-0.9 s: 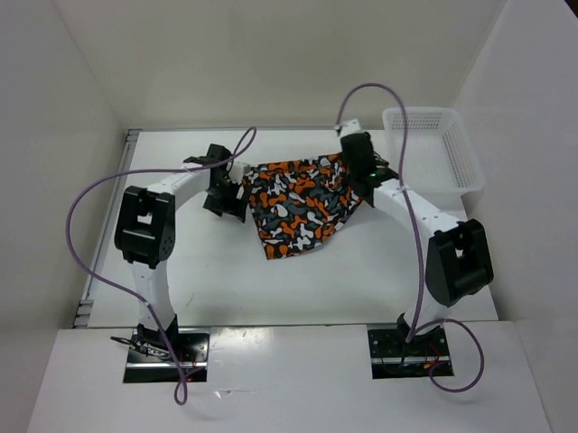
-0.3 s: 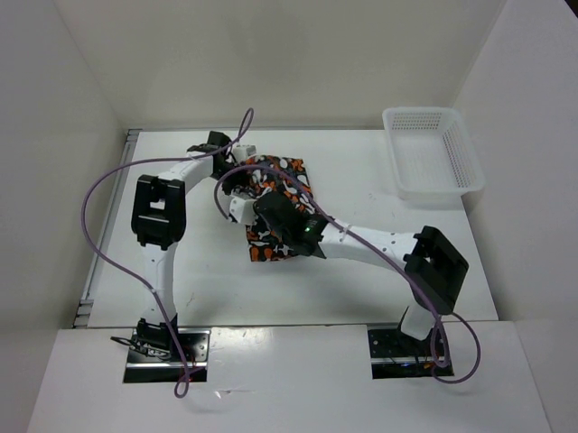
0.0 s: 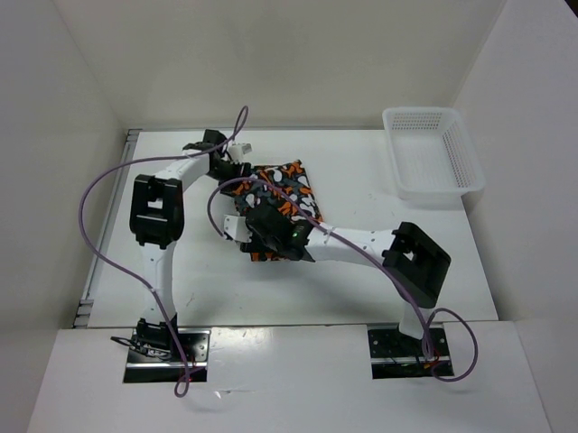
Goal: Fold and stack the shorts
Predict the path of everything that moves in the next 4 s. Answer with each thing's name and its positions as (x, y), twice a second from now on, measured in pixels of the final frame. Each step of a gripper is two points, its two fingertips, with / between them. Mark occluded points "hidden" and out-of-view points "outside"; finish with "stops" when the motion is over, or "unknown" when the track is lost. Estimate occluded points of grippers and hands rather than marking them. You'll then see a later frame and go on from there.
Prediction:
orange camouflage shorts: (275, 209) (275, 210) (275, 210) (275, 212) (284, 203) stops
robot's left gripper: (242, 199)/(252, 199) (214, 188)/(230, 187) (217, 230)/(229, 227) (233, 241)/(245, 236) (243, 220)/(243, 220) (242, 213)/(242, 213) (212, 176)/(233, 177) (117, 182)/(149, 177) (123, 200)/(153, 194)
robot's right gripper: (262, 239)/(264, 219) (253, 238)/(258, 211) (256, 254)/(259, 230) (266, 249)/(268, 233) (267, 250)/(267, 247) (275, 186)/(292, 161) (370, 148)/(398, 135) (411, 186)/(445, 181) (411, 195)/(446, 191)

